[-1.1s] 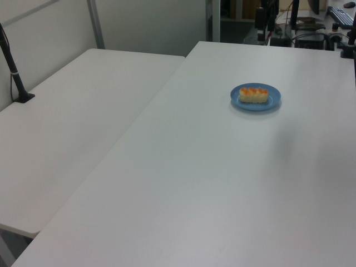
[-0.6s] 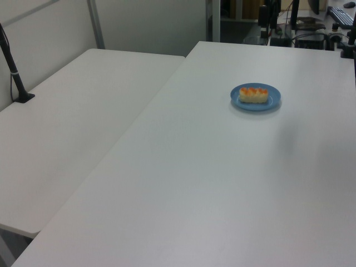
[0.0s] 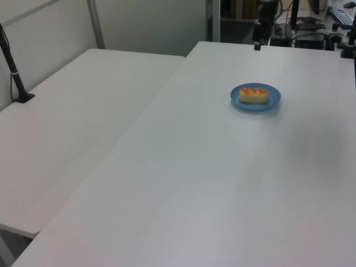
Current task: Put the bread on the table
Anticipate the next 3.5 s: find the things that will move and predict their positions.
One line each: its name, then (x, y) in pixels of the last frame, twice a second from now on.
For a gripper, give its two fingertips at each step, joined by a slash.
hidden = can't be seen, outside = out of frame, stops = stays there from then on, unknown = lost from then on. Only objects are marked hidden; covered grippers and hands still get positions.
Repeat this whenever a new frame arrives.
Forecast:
bread with browned top: (254, 95) (254, 95) (253, 95) (249, 91) (250, 57) (236, 92) (243, 122) (248, 140)
gripper: (267, 39)/(259, 49) (263, 63)/(259, 75) (258, 85)/(255, 98) (252, 93)/(251, 99) (254, 60)/(252, 64) (240, 96)/(238, 101) (248, 123)/(246, 131) (246, 114)/(242, 130)

